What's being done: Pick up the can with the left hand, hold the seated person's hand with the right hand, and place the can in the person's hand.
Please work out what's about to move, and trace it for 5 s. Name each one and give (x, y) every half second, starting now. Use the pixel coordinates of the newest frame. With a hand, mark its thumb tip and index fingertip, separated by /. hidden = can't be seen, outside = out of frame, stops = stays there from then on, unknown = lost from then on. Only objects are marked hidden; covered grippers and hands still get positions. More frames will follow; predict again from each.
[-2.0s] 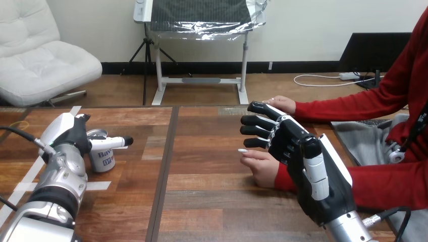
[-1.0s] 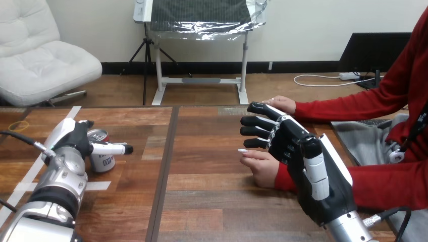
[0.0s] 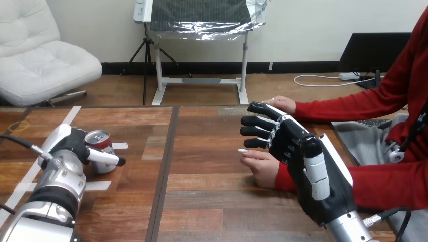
left robot hand: (124, 162)/(91, 135) (124, 164)/(91, 137) (122, 164)/(92, 138) (120, 160)/(96, 138) (118, 156)/(100, 137) (118, 152)/(101, 134) (120, 151)/(101, 134) (121, 152)/(102, 136) (121, 152)/(102, 136) stops

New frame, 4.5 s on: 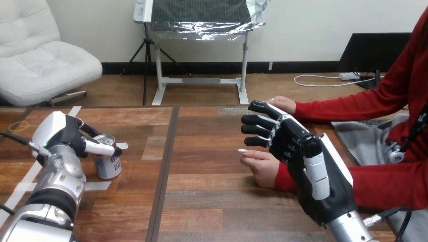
red and white drink can: (106, 156) (108, 156) (110, 154) (114, 151) (119, 138) (126, 121) (131, 111) (135, 105) (134, 104) (128, 104) (126, 105)
left robot hand: (122, 152)/(103, 136) (123, 152)/(105, 135) (126, 151)/(108, 134) (129, 148)/(110, 130) (134, 137)/(115, 118) (140, 120)/(122, 100) (146, 111)/(127, 89) (149, 106)/(131, 83) (149, 104)/(130, 80) (143, 105)/(124, 80) (142, 106)/(122, 82)
right robot hand: (308, 136)/(249, 106) (308, 136)/(249, 106) (308, 135)/(251, 106) (308, 133)/(257, 104) (294, 136)/(256, 109) (270, 143)/(252, 117) (263, 141)/(255, 112) (260, 140)/(258, 107) (256, 145)/(259, 109) (260, 148)/(265, 111) (268, 158)/(273, 123)
human hand on the left: (239, 151)/(241, 160) (239, 151)/(241, 160) (239, 151)/(241, 160) (239, 151)/(241, 160) (239, 152)/(241, 160) (239, 153)/(241, 161) (238, 155)/(241, 163) (237, 157)/(241, 164) stops

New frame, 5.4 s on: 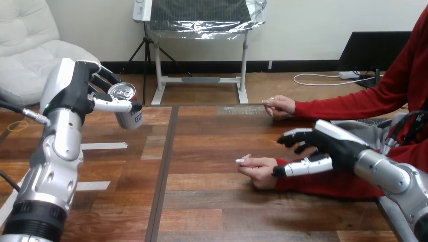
right robot hand: (272, 172)/(277, 140) (278, 182)/(280, 151) (279, 187)/(280, 152) (281, 191)/(280, 154) (287, 198)/(281, 157) (291, 203)/(281, 158) (294, 202)/(283, 158) (294, 201)/(286, 160) (295, 203)/(291, 160) (294, 202)/(292, 159) (293, 199)/(293, 156)

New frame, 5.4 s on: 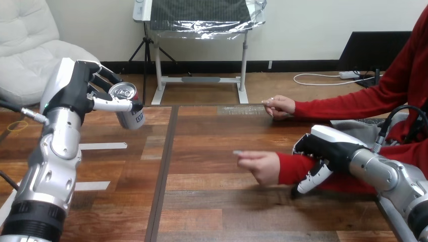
red and white drink can: (127, 106) (127, 107) (127, 108) (129, 108) (131, 106) (134, 104) (141, 105) (151, 108) (160, 111) (166, 113) (170, 114)
left robot hand: (142, 106)/(122, 82) (142, 108)/(123, 83) (143, 109)/(123, 84) (144, 108)/(124, 84) (146, 107)/(126, 82) (150, 105)/(130, 80) (156, 106)/(137, 81) (165, 109)/(147, 84) (174, 111)/(158, 87) (180, 113)/(163, 89) (184, 115)/(167, 90)
right robot hand: (292, 197)/(293, 154) (289, 187)/(292, 145) (288, 179)/(293, 138) (288, 175)/(293, 133) (287, 172)/(294, 129) (286, 170)/(294, 128) (280, 165)/(292, 128) (274, 163)/(286, 129) (267, 165)/(279, 131) (256, 166)/(269, 132) (247, 167)/(260, 132)
human hand on the left: (234, 152)/(239, 162) (239, 138)/(242, 148) (242, 124)/(243, 137) (244, 114)/(242, 128) (245, 109)/(243, 123) (245, 104)/(243, 118) (244, 102)/(243, 117) (239, 106)/(233, 121) (230, 106)/(208, 130) (216, 110)/(192, 139) (207, 112)/(180, 144)

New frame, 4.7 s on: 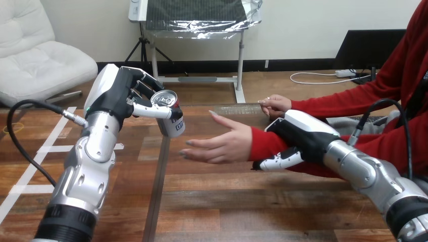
red and white drink can: (169, 114) (171, 114) (182, 116) (189, 117) (196, 121) (203, 126) (208, 127) (210, 126) (212, 125) (214, 123) (216, 119)
left robot hand: (182, 114)/(165, 90) (185, 115)/(168, 90) (195, 117)/(180, 92) (202, 118)/(187, 93) (209, 121)/(194, 97) (217, 127)/(203, 103) (222, 128)/(208, 103) (224, 127)/(211, 103) (226, 126)/(213, 101) (228, 123)/(215, 99) (226, 113)/(212, 91)
right robot hand: (252, 166)/(265, 132) (244, 167)/(257, 133) (238, 168)/(251, 134) (235, 171)/(248, 136) (234, 172)/(247, 137) (235, 174)/(247, 138) (235, 173)/(248, 138) (236, 173)/(249, 137) (238, 172)/(251, 137) (239, 171)/(253, 135) (237, 167)/(252, 131)
human hand on the left: (210, 112)/(186, 142) (205, 112)/(176, 144) (199, 111)/(169, 144) (202, 113)/(173, 138) (207, 116)/(179, 135) (213, 120)/(186, 136) (218, 120)/(190, 135) (221, 120)/(191, 134) (223, 119)/(193, 133) (225, 117)/(196, 132) (226, 114)/(197, 128)

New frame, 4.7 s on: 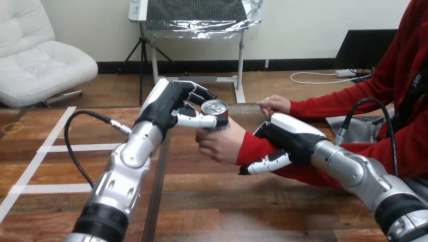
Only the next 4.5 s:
red and white drink can: (215, 122) (216, 117) (212, 117) (209, 127) (213, 140) (219, 152) (225, 163) (228, 168) stops
left robot hand: (228, 122)/(217, 97) (225, 108)/(209, 86) (210, 90)/(193, 74) (178, 79)/(167, 68) (155, 86)/(154, 77) (144, 101)/(149, 91) (132, 116)/(144, 105) (131, 126)/(149, 113) (137, 133)/(160, 118) (140, 137)/(167, 121)
right robot hand: (239, 170)/(253, 134) (235, 164)/(252, 129) (226, 157)/(243, 121) (223, 154)/(235, 123) (227, 155)/(234, 128) (234, 156)/(237, 130) (241, 157)/(241, 131) (253, 152)/(244, 122) (269, 143)/(248, 105) (278, 138)/(250, 96)
human hand on the left: (226, 116)/(197, 131) (227, 113)/(197, 126) (223, 112)/(194, 127) (221, 119)/(193, 139) (224, 131)/(197, 151) (230, 144)/(203, 161) (237, 156)/(209, 172) (240, 161)/(212, 175) stops

